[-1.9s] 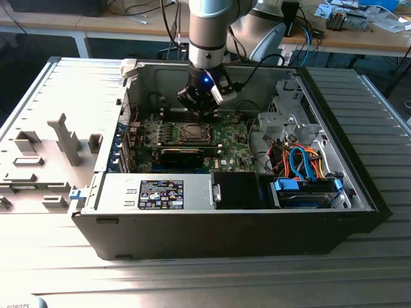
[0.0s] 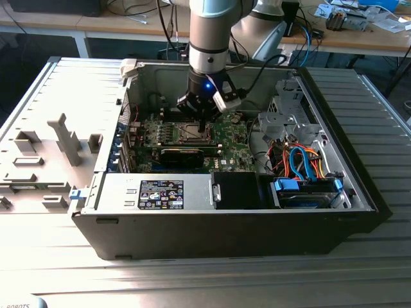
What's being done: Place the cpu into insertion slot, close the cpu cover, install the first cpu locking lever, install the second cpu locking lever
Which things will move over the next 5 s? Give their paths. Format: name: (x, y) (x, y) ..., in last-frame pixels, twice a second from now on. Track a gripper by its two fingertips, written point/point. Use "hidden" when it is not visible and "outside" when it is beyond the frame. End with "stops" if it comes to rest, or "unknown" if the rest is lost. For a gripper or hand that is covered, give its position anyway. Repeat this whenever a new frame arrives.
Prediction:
gripper: (202, 130)/(202, 130) (203, 125)/(202, 125) (203, 124)/(202, 124) (203, 124)/(202, 124) (203, 125)/(203, 125) (208, 130)/(208, 130) (208, 132)/(208, 132) (204, 134)/(203, 134) (200, 137)/(199, 137) (194, 138)/(194, 138) (190, 139)/(190, 139)

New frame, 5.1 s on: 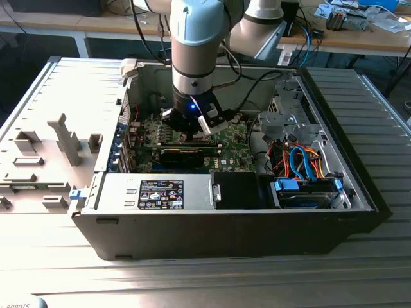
gripper: (190, 139)/(189, 139) (185, 140)/(184, 140) (183, 140)/(183, 140) (179, 140)/(179, 140) (178, 140)/(177, 140) (177, 140)/(177, 140) (177, 140)/(176, 140) (177, 141)/(176, 141) (182, 140)/(182, 140) (189, 137)/(188, 137) (192, 134)/(192, 134)

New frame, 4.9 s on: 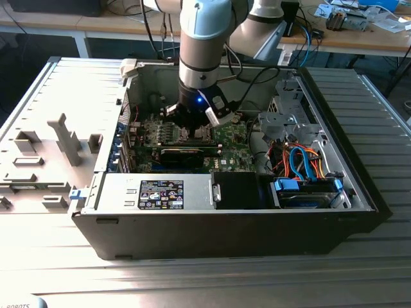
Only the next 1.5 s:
gripper: (192, 135)/(191, 135) (194, 134)/(194, 134) (195, 129)/(195, 129) (195, 125)/(195, 125)

